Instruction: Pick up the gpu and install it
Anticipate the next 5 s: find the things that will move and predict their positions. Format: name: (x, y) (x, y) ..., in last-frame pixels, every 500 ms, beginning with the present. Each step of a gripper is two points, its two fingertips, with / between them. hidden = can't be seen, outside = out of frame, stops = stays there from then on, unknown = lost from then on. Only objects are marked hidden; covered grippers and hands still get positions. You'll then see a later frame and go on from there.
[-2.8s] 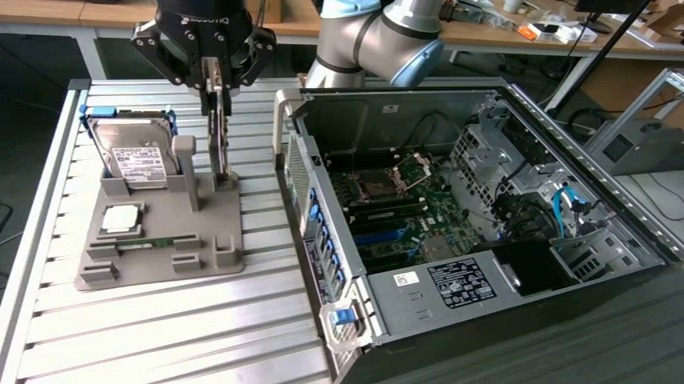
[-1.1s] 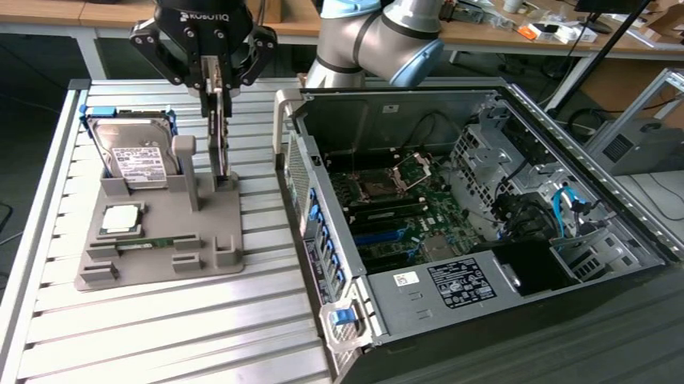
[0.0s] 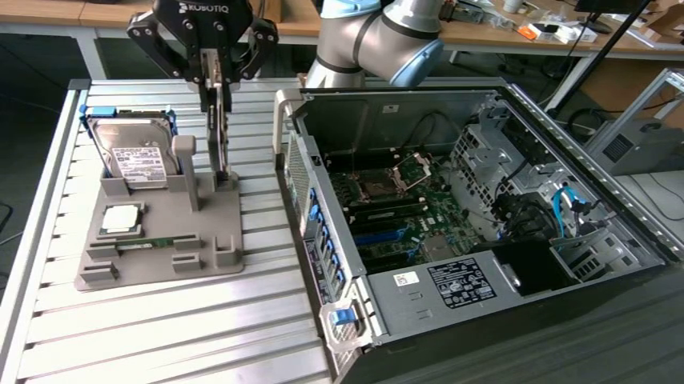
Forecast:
graphics card: (217, 118) (216, 115) (216, 112) (216, 111) (216, 109) (216, 107) (216, 106) (216, 106) (218, 106) (221, 106) (224, 107)

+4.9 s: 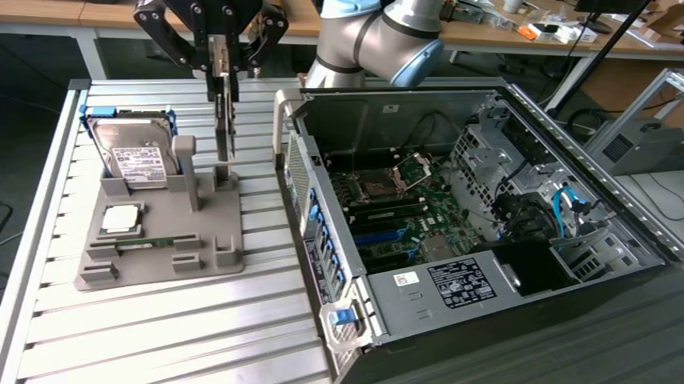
graphics card: (223, 107) (228, 107) (233, 107) (239, 108) (244, 108) (249, 108) (253, 108) (255, 108) (257, 108) (260, 107) (264, 107)
gripper: (231, 94)/(215, 94) (234, 95)/(218, 95) (240, 96)/(224, 96) (246, 96)/(229, 96) (251, 96)/(235, 96) (257, 96)/(241, 96) (259, 96)/(243, 96) (261, 96)/(245, 96) (264, 96)/(248, 96) (267, 96)/(251, 96) (269, 96)/(254, 96)

